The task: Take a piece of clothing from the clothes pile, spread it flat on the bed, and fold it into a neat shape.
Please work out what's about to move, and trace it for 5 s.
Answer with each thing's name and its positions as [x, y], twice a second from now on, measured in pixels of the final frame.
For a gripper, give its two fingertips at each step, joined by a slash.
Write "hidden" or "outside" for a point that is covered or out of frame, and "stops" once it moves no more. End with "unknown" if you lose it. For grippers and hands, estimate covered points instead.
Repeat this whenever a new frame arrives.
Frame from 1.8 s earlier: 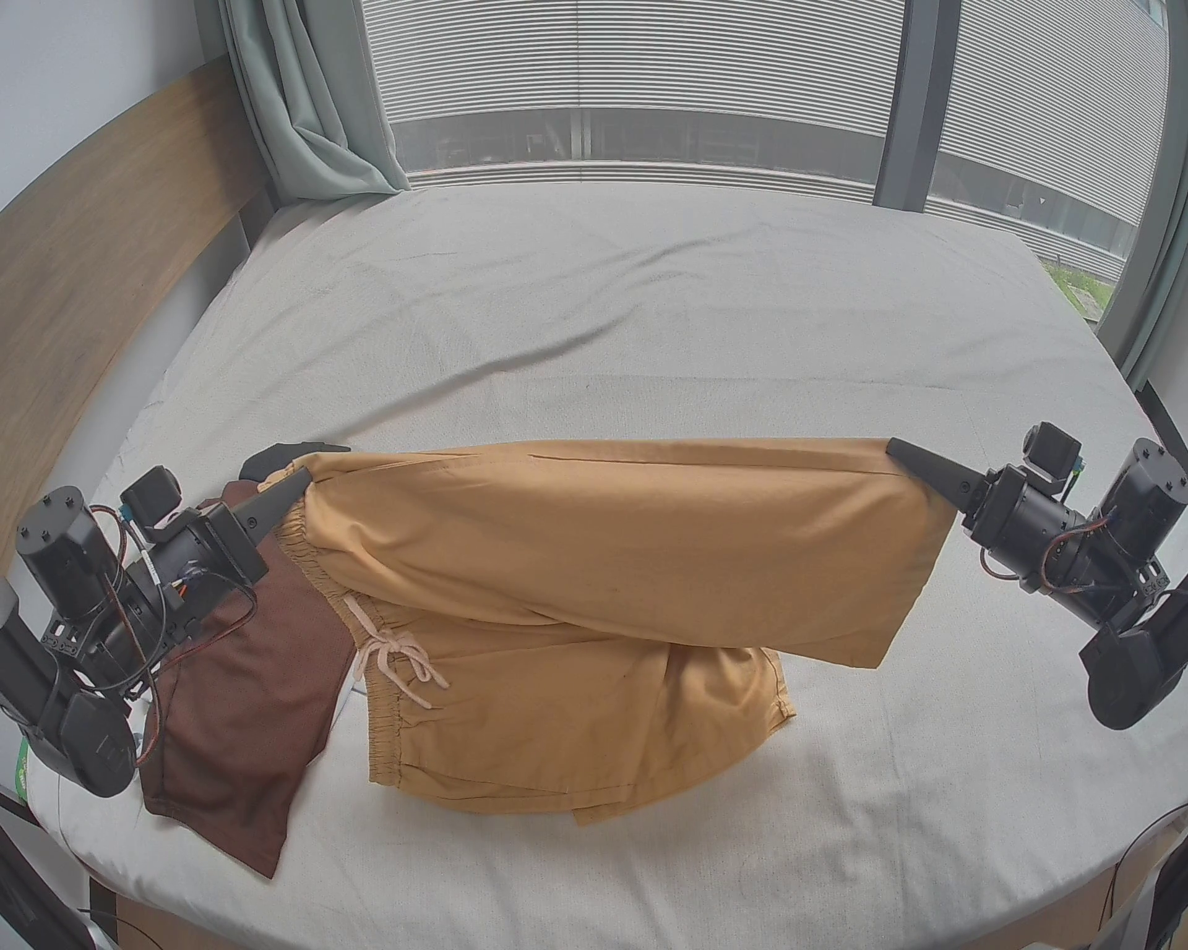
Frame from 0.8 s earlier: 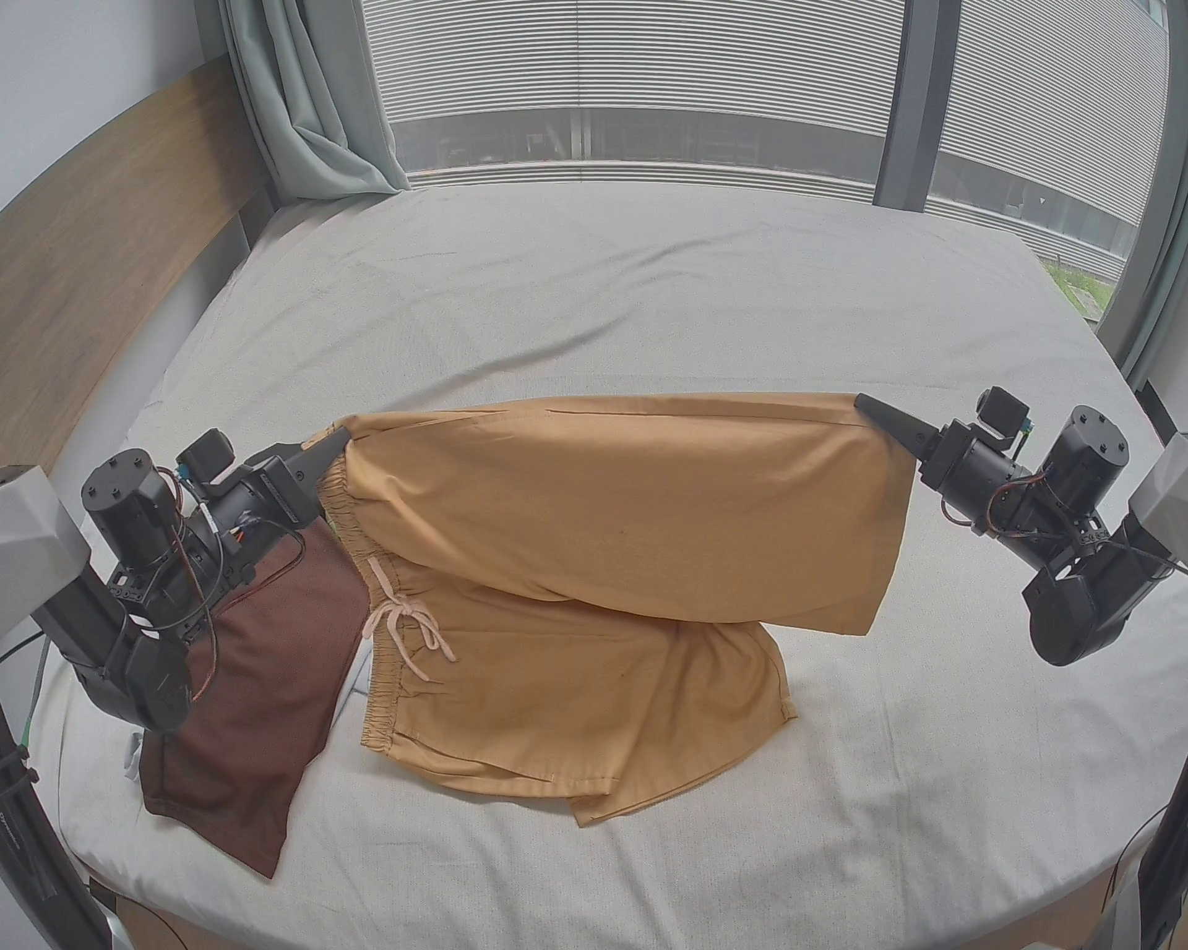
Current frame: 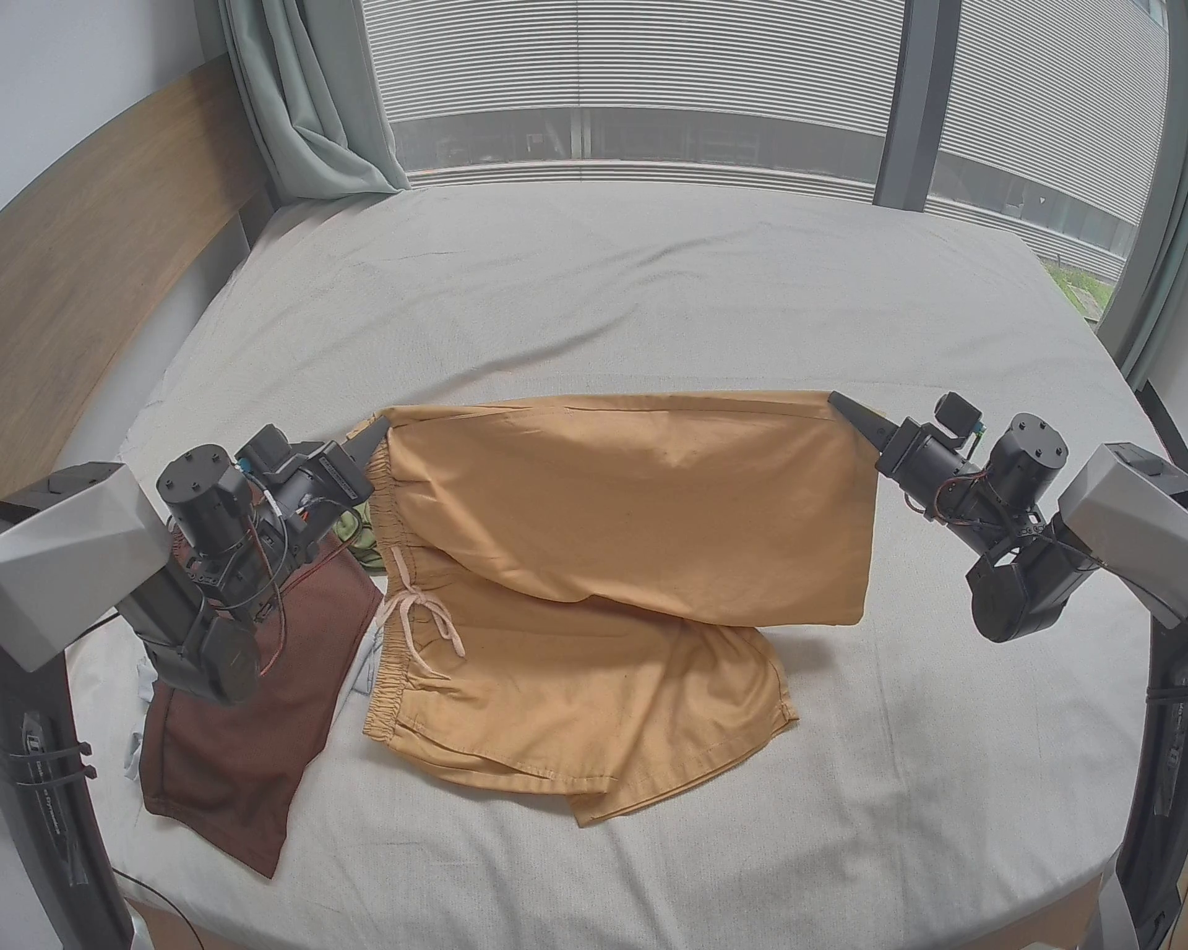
tan drawstring shorts: [605, 573] [603, 575] [601, 577] [596, 579] [588, 605] stops
robot's left gripper: [382, 427]/[385, 426] [398, 429]/[400, 428] [402, 432]/[405, 430] [394, 432]/[421, 407] [392, 461]/[428, 423] [358, 513]/[401, 476] [306, 557]/[348, 538] [296, 578]/[341, 576] [304, 614]/[356, 629] [314, 642]/[370, 665] [319, 655]/[375, 679]
robot's right gripper: [834, 395]/[836, 396] [818, 389]/[819, 390] [805, 396]/[806, 397] [797, 384]/[810, 387] [791, 417]/[816, 425] [787, 481]/[820, 493] [786, 569]/[824, 574] [786, 606]/[827, 599] [789, 632]/[830, 620] [781, 668]/[823, 659] [777, 683]/[820, 677]

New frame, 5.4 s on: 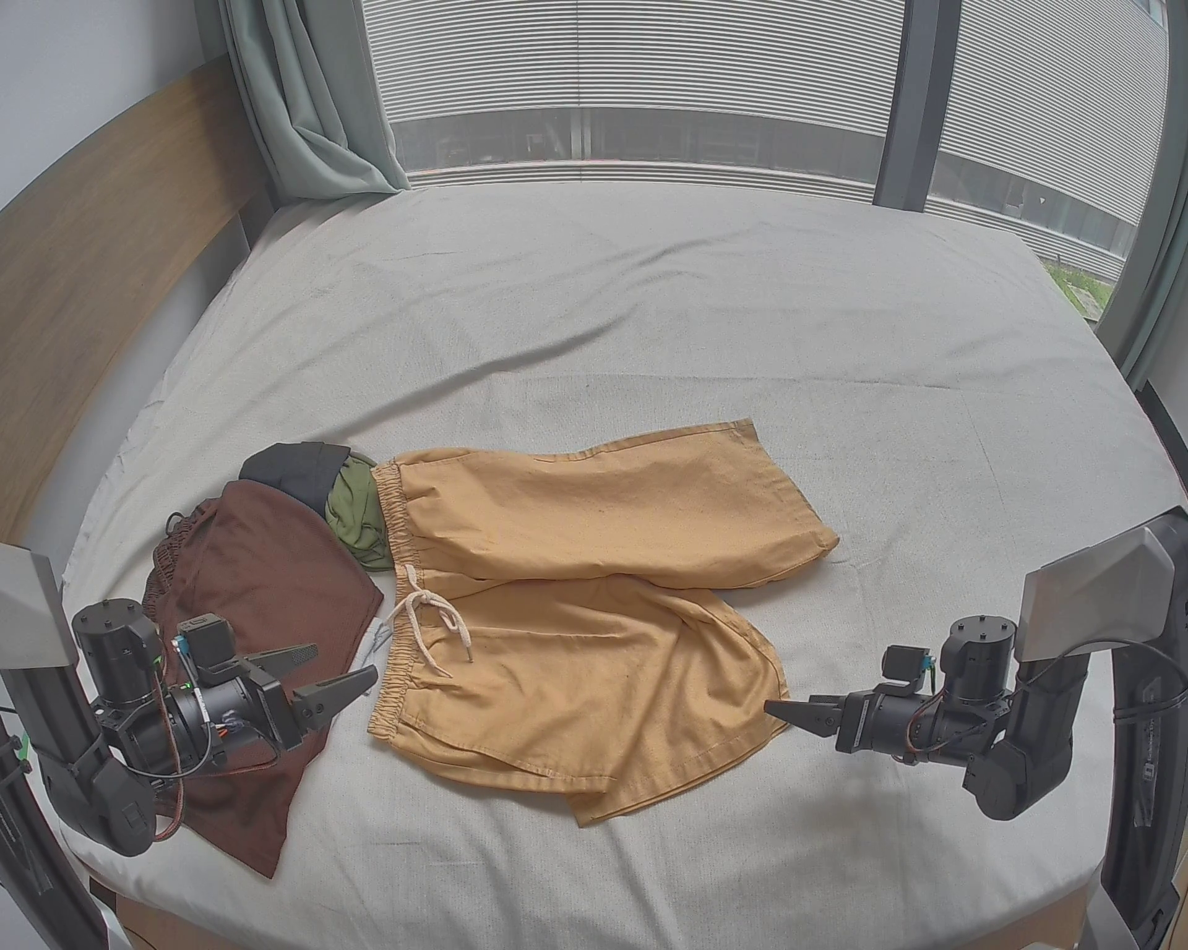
robot's right gripper: [768, 701]/[812, 695] [755, 714]/[799, 707] [778, 710]/[780, 710] [821, 660]/[823, 660] [827, 606]/[830, 606] [821, 583]/[823, 583] [820, 579]/[829, 579] [803, 620]/[847, 614] [798, 738]/[836, 712] [773, 784]/[812, 757] [752, 786]/[792, 762]

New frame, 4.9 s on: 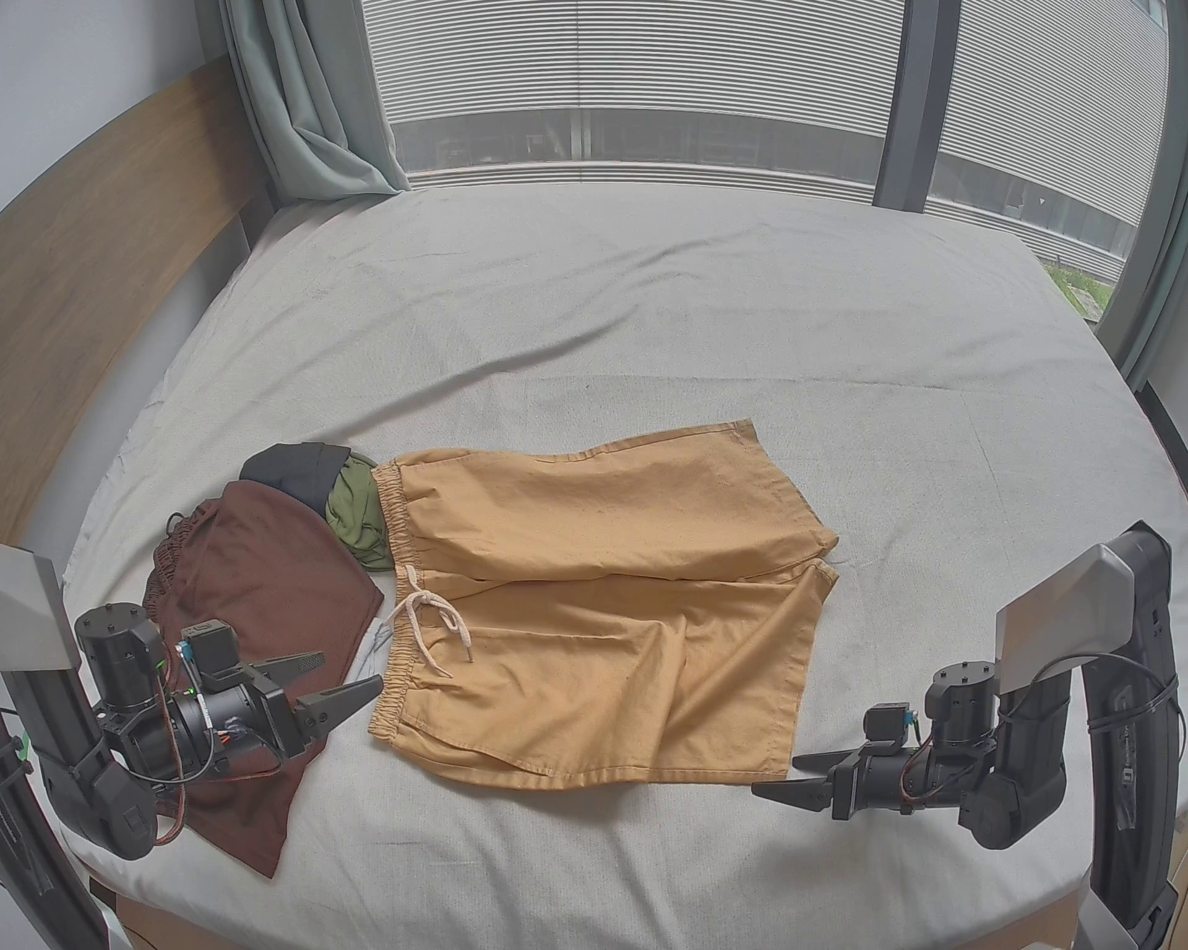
tan drawstring shorts: [601, 610] [601, 610] [601, 610] [601, 610] [601, 610] [601, 610] [601, 610] [601, 610] [604, 613] [609, 620] [612, 633]
robot's left gripper: [324, 659]/[379, 684] [324, 659]/[379, 684] [327, 664]/[382, 690] [333, 697]/[387, 719] [350, 726]/[402, 742] [355, 731]/[406, 728] [366, 728]/[416, 717] [376, 728]/[429, 718] [392, 724]/[413, 719] [395, 725]/[399, 724] [383, 751]/[387, 751]
robot's right gripper: [755, 786]/[796, 762] [748, 780]/[783, 759] [766, 770]/[769, 769] [768, 772]/[770, 771] [768, 773]/[770, 772] [768, 776]/[771, 775] [770, 777]/[772, 775] [770, 776]/[773, 775] [771, 777]/[773, 776] [801, 784]/[804, 782] [825, 791]/[828, 789]

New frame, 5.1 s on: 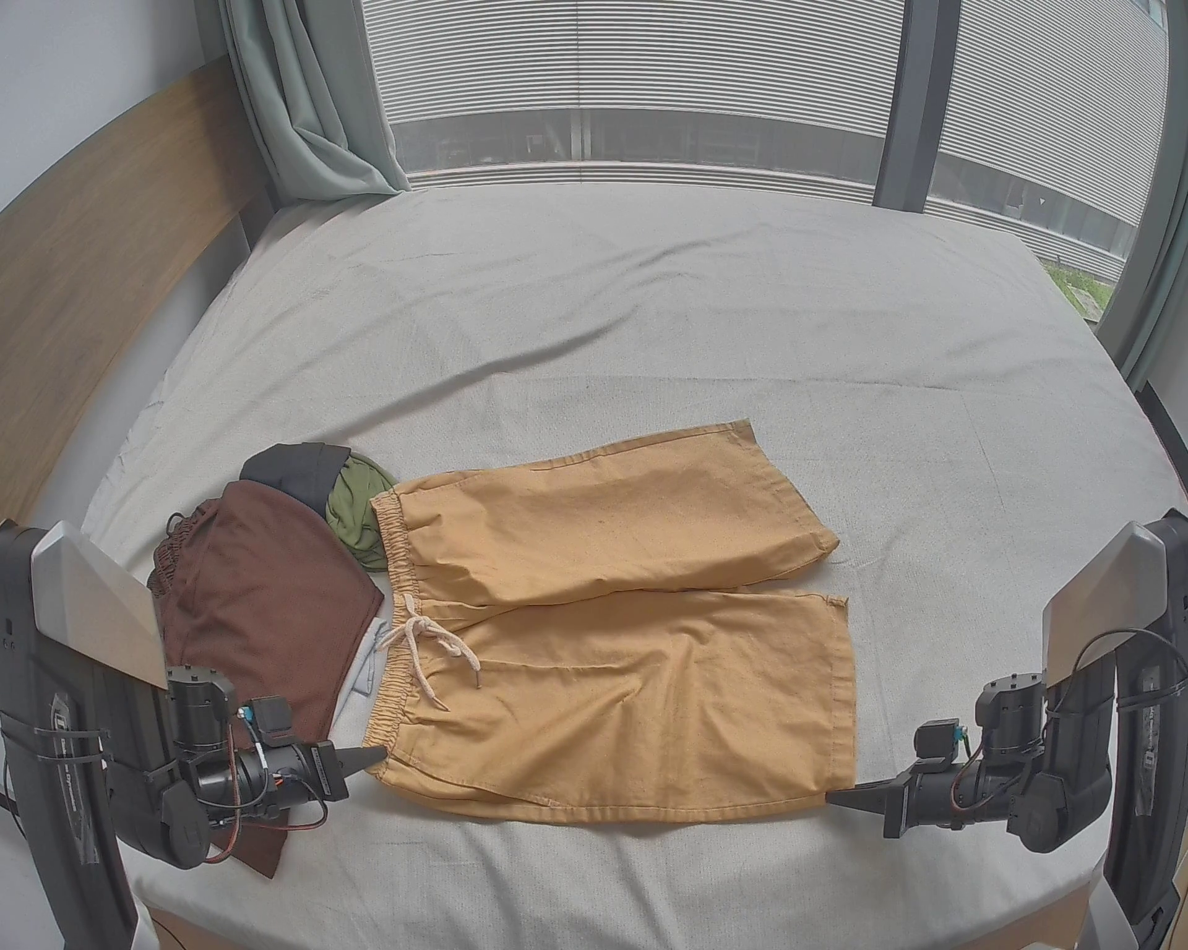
tan drawstring shorts: [613, 636] [614, 646] [614, 646] [614, 646] [614, 646] [614, 648] [613, 659] [612, 667] [610, 668] [609, 665] [607, 653]
robot's left gripper: [380, 755]/[384, 755] [379, 779]/[382, 780] [361, 775]/[410, 781] [366, 777]/[408, 782] [385, 781]/[389, 782] [385, 780]/[389, 781] [379, 791]/[382, 792] [367, 815]/[371, 817] [365, 811]/[369, 812] [371, 787]/[375, 788] [377, 759]/[381, 760]
robot's right gripper: [829, 794]/[831, 792] [836, 802]/[839, 800] [815, 821]/[853, 792] [813, 821]/[854, 789] [809, 818]/[849, 786] [825, 801]/[830, 797] [831, 817]/[834, 815] [838, 832]/[841, 830] [837, 828]/[839, 826] [833, 798]/[835, 796] [835, 764]/[837, 762]

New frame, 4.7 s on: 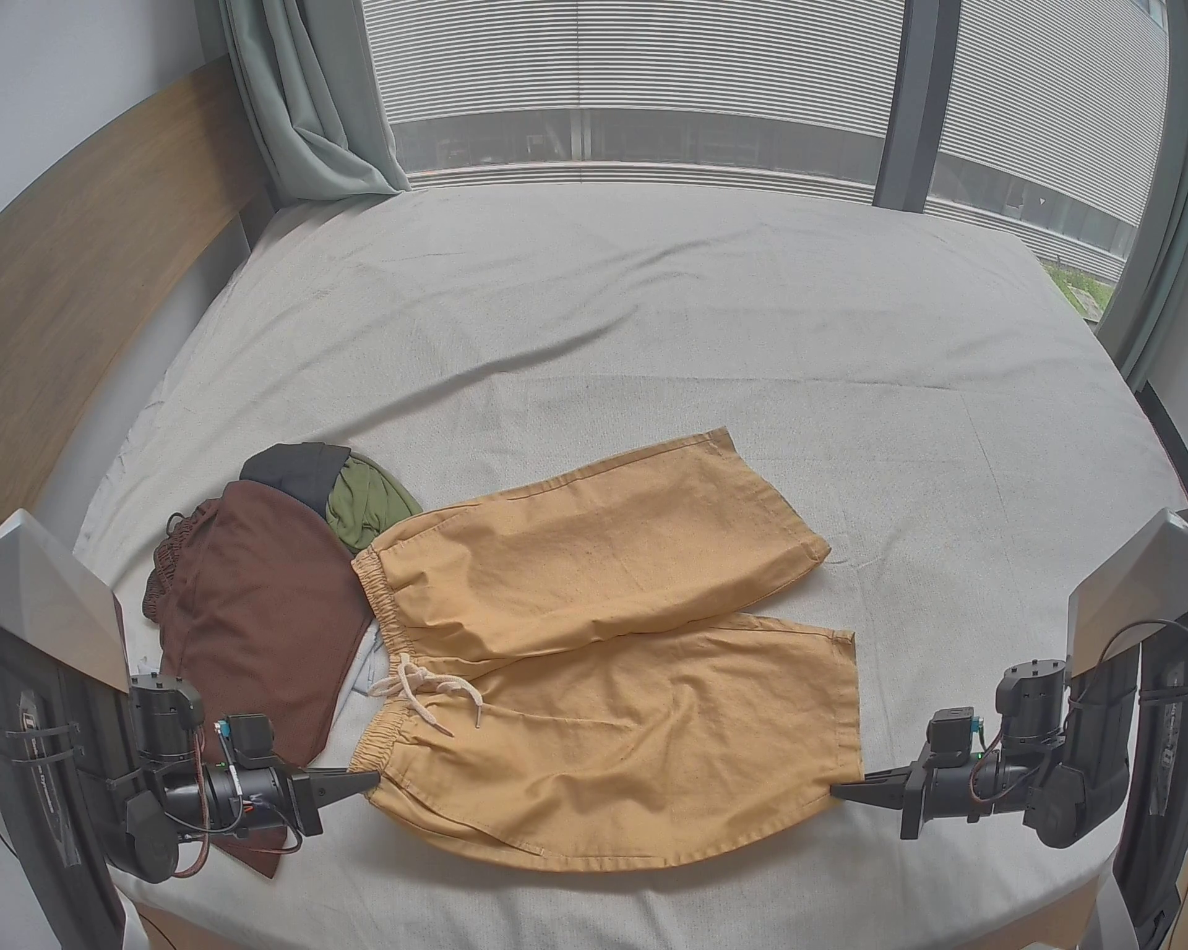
tan drawstring shorts: [609, 662] [605, 648] [601, 633] [597, 619] [594, 613] [594, 606] [592, 591] [592, 581] [594, 570] [596, 561] [597, 558]
robot's left gripper: [374, 778]/[377, 780] [378, 746]/[382, 747] [374, 721]/[377, 722] [366, 686]/[369, 686] [365, 684]/[368, 684] [360, 677]/[363, 676] [347, 645]/[350, 644] [344, 638]/[347, 637] [344, 630]/[347, 628] [341, 621]/[344, 620] [341, 611]/[344, 608]
robot's right gripper: [833, 787]/[835, 784] [837, 735]/[839, 733] [844, 702]/[846, 700] [855, 676]/[856, 674] [863, 655]/[865, 653] [868, 646]/[870, 643] [870, 611]/[871, 609] [864, 543]/[866, 541] [853, 503]/[855, 502] [835, 457]/[837, 457] [811, 439]/[813, 439]

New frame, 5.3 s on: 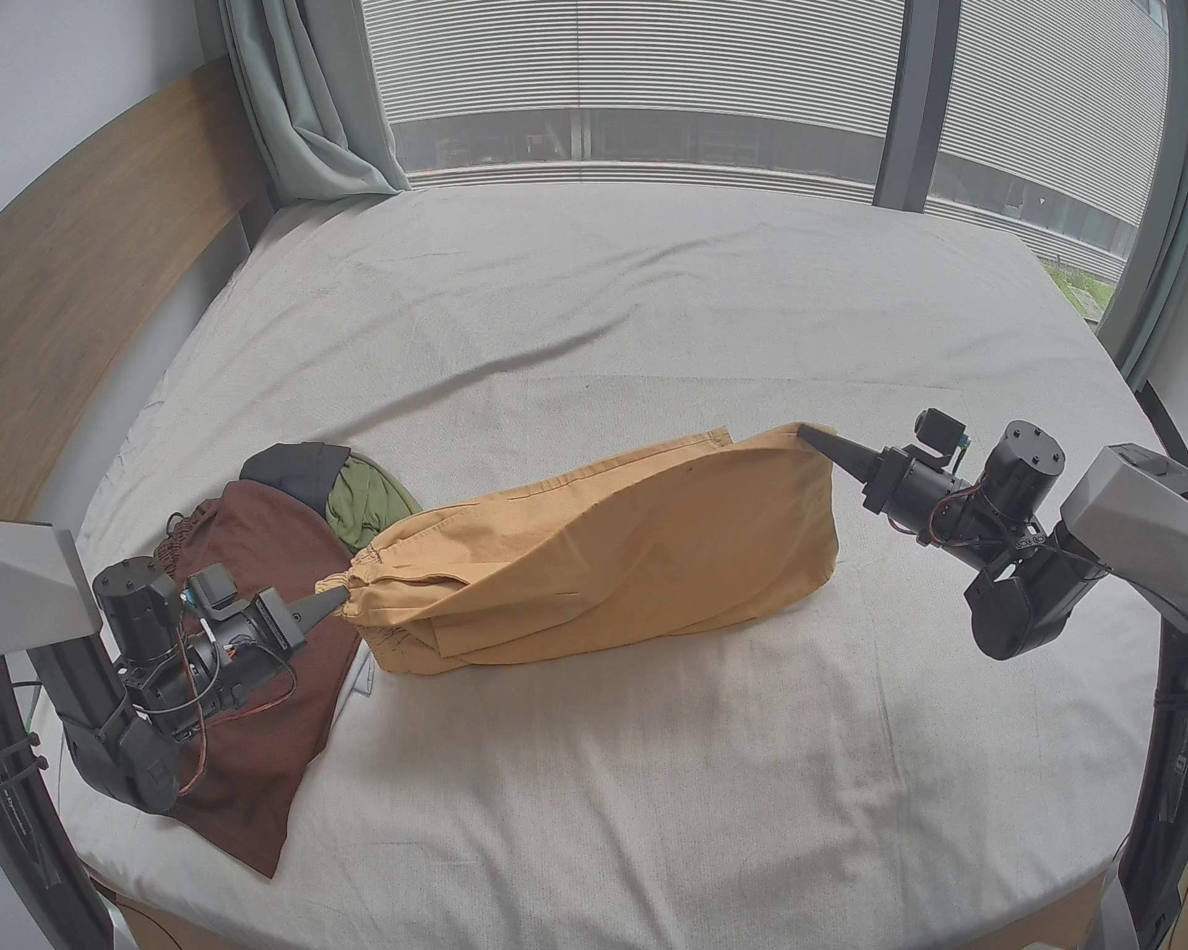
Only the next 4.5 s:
robot's left gripper: [342, 597]/[345, 595] [347, 581]/[349, 578] [358, 557]/[361, 554] [357, 550]/[360, 547] [354, 553]/[357, 549] [327, 564]/[361, 522] [321, 559]/[356, 515] [329, 563]/[370, 525] [323, 558]/[373, 532] [301, 557]/[365, 557]
robot's right gripper: [803, 428]/[804, 428] [784, 413]/[785, 413] [772, 410]/[773, 410] [765, 417]/[766, 417] [761, 417]/[762, 417] [748, 410]/[769, 413] [750, 432]/[777, 433] [764, 475]/[797, 483] [768, 492]/[806, 505] [761, 514]/[800, 526]

